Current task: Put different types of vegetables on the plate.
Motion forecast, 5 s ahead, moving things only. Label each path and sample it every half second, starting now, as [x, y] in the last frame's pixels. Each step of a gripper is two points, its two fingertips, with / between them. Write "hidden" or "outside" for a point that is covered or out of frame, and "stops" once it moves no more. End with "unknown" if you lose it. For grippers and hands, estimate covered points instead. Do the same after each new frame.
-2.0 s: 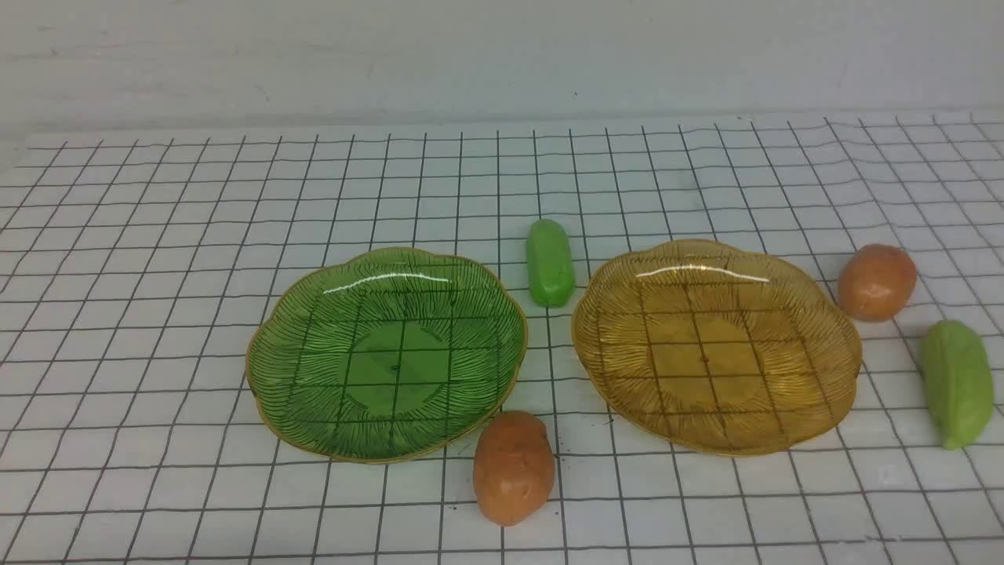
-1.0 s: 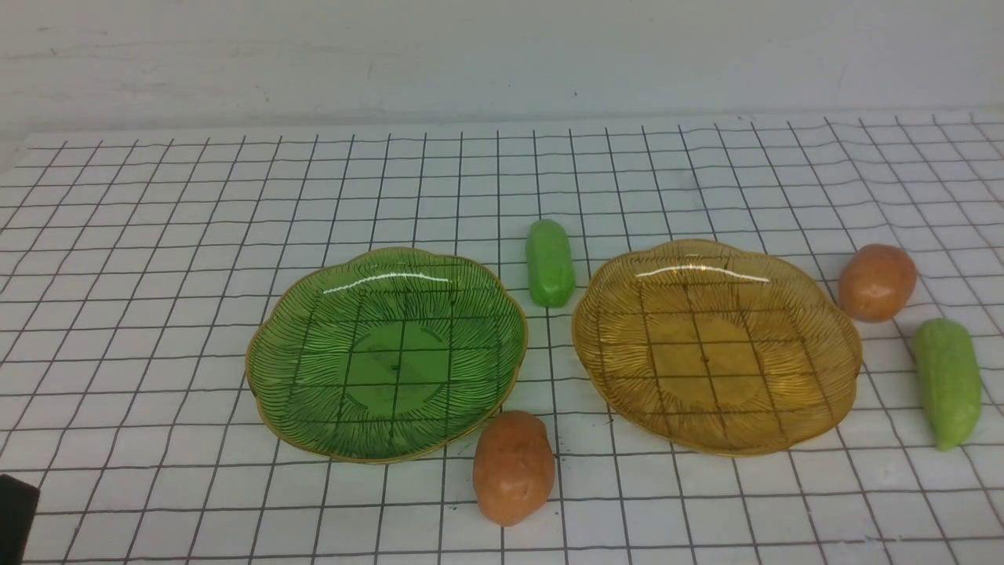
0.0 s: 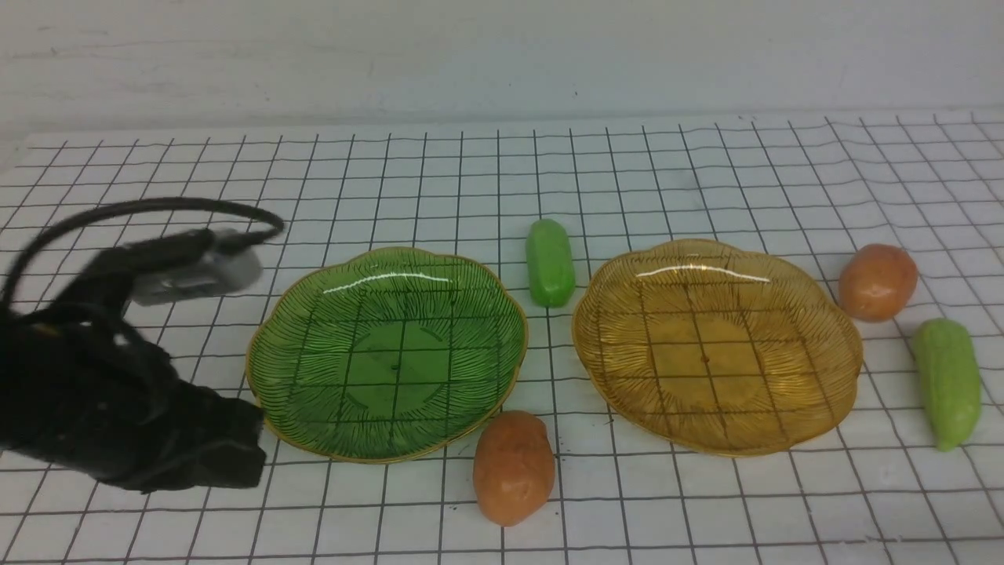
oblong brown potato: [515, 468] [515, 468] [515, 468] [519, 471] [527, 490] [634, 337] [655, 363] [678, 372] [694, 365] [704, 361] [701, 359]
round brown potato: [877, 282] [877, 282] [877, 282] [877, 282] [877, 282] [877, 282] [877, 282] [880, 273] [897, 226] [882, 174] [822, 272]
robot's left gripper: [247, 459]/[247, 459] [477, 455]/[477, 455] [491, 439]/[534, 457] [493, 454]/[579, 472] [504, 487]/[571, 497] [603, 329]/[669, 362] [654, 348]/[710, 385] [646, 354]/[709, 397] [603, 331]/[604, 332] [522, 215]/[522, 215] [524, 202]/[525, 202]
robot's right gripper: outside outside outside [922, 450]/[922, 450] [923, 447]/[923, 447] outside [965, 274]/[973, 277] [869, 257]/[938, 288] [855, 263]/[905, 288] [843, 154]/[900, 176] [779, 256]/[844, 264]

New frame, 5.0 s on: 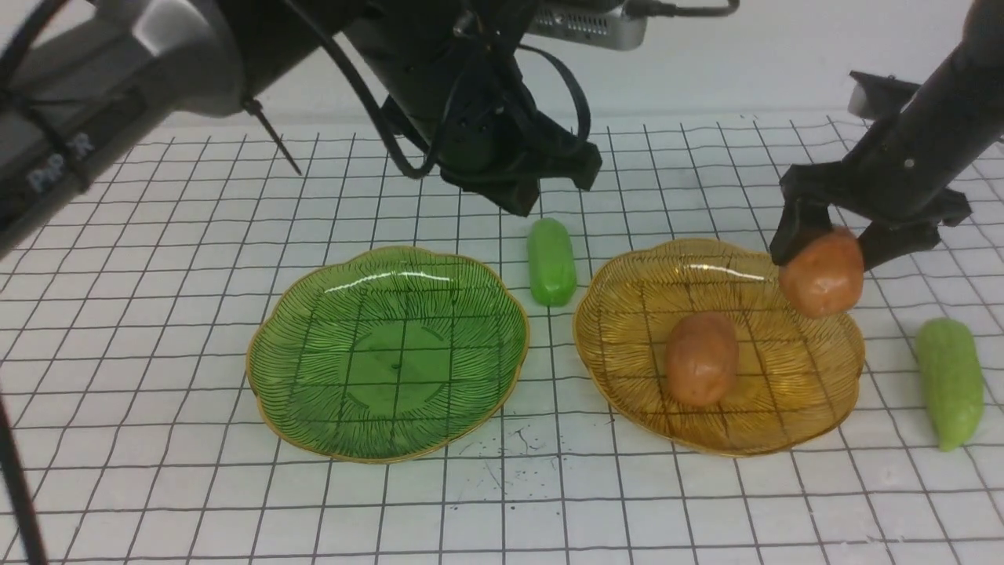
round brown potato: [822, 272] [748, 323] stops
blunt green cucumber: [549, 262] [549, 262] [549, 262] [536, 249] [473, 184] [356, 265] [314, 362] [336, 381] stops
tapered green cucumber: [947, 381] [947, 381] [947, 381] [947, 381] [947, 381] [947, 381] [947, 381] [947, 381] [817, 362] [606, 330] [434, 308]
robot's left gripper: [524, 202]/[525, 202] [509, 232]/[568, 240] [535, 202]/[594, 208] [533, 259]/[582, 265] [518, 171]/[561, 177] [269, 267]/[319, 274] [312, 379]/[357, 380] [282, 326]/[356, 332] [196, 245]/[196, 245] [63, 333]/[63, 333] outside
robot's right gripper: [779, 256]/[844, 264] [809, 203]/[883, 210] [935, 137]/outside [958, 144]/outside [952, 237]/outside outside outside [923, 332]/[996, 359] [929, 336]/[981, 347] [560, 206]/[598, 222] [395, 279]/[433, 296]

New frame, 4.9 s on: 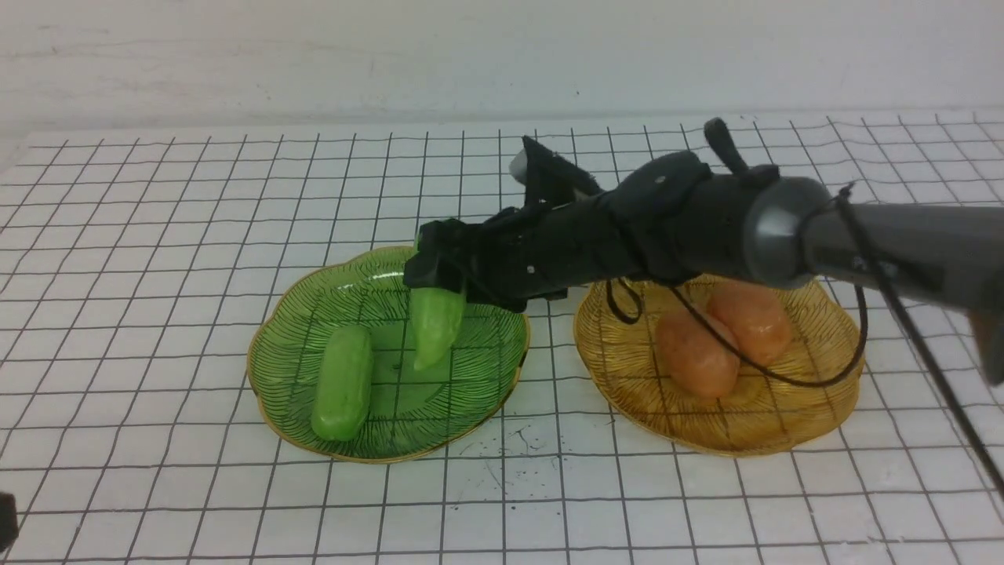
oblong brown potato: [696, 353] [692, 346] [688, 340] stops
tapered green cucumber: [436, 304] [425, 321] [413, 338] [402, 355] stops
robot's left gripper: [5, 496]/[5, 496] outside outside outside [21, 474]/[21, 474] [83, 472]/[83, 472] [71, 441]/[71, 441] [32, 490]/[32, 490] outside stops
robot's right gripper: [416, 270]/[454, 282] [408, 255]/[456, 288] [657, 77]/[658, 77] outside outside outside outside outside outside outside outside

